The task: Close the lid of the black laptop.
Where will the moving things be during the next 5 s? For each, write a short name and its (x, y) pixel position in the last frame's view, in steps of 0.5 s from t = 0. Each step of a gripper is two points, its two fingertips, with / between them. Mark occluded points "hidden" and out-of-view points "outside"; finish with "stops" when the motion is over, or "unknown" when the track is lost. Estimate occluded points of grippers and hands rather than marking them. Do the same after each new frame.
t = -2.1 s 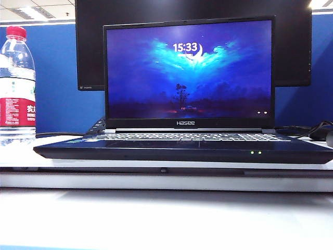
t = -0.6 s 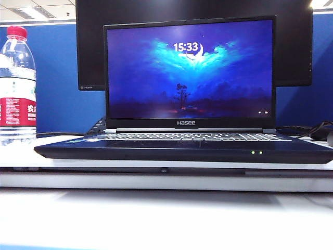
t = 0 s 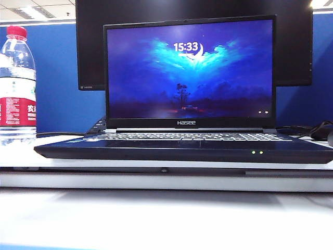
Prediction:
black laptop: (188, 92) (188, 92) (188, 92) (188, 92) (188, 92) (188, 92) (188, 92) (189, 92) (191, 92) (195, 92) (204, 92)
robot's left gripper: outside outside outside (136, 128)/(136, 128) (141, 130)/(141, 130) (143, 142)/(143, 142) (141, 159)/(141, 159) (139, 168)/(139, 168) (143, 179)/(143, 179) (148, 183)/(148, 183) (160, 178)/(160, 178)
robot's right gripper: outside outside outside outside (247, 2)/(247, 2) (249, 4)/(250, 4) (255, 13)/(255, 13) (252, 15)/(252, 15) (251, 8)/(251, 8) outside (304, 7)/(305, 7)

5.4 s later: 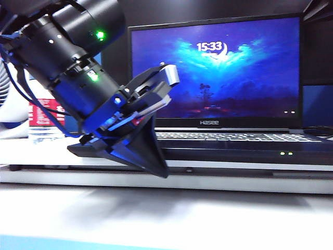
robot's left gripper: (168, 178)/(168, 178) (175, 175)/(175, 175) (168, 180)/(168, 180) (167, 180)/(167, 180) (175, 175)/(175, 175) (175, 175)/(175, 175) (176, 174)/(176, 174) (176, 174)/(176, 174) (198, 161)/(198, 161) (216, 147)/(216, 147) (217, 102)/(217, 102)
robot's right gripper: (303, 23)/(303, 23) (303, 31)/(303, 31) (291, 37)/(291, 37) (278, 25)/(278, 25) (272, 29)/(272, 29) (266, 32)/(266, 33) (260, 35)/(260, 35) (260, 42)/(260, 42) stops

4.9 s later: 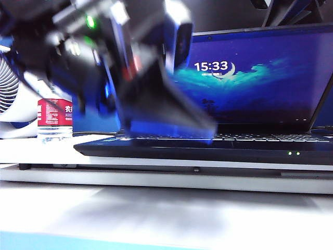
black laptop: (210, 96) (210, 96) (210, 97) (209, 99) (208, 101) (207, 104) (207, 106) (207, 107) (206, 108) (205, 116) (204, 135)
robot's left gripper: (216, 131)/(216, 131) (212, 3)/(212, 3) outside outside outside (133, 28)/(133, 28) (137, 58)/(137, 58) (140, 56)/(140, 56) (144, 50)/(144, 50) (142, 50)/(142, 50) (140, 87)/(140, 87)
robot's right gripper: (262, 43)/(262, 43) (262, 43)/(262, 43) (260, 42)/(260, 42) (262, 52)/(262, 52) (268, 59)/(268, 59) (262, 64)/(262, 64) (263, 66)/(263, 66) (262, 67)/(262, 67) (262, 69)/(262, 69) (264, 78)/(264, 78) (268, 90)/(268, 90)

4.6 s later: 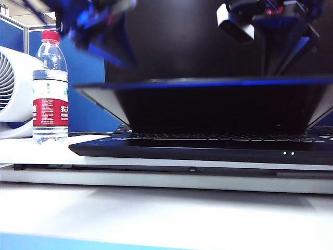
black laptop: (205, 120) (203, 140) (203, 147) stops
robot's left gripper: (142, 66)/(142, 66) (140, 94)/(140, 94) (139, 106)/(139, 106) (145, 70)/(145, 70) outside outside outside outside outside outside outside
robot's right gripper: (267, 85)/(268, 85) (268, 90)/(268, 90) (268, 90)/(268, 90) (248, 62)/(249, 62) outside outside stops

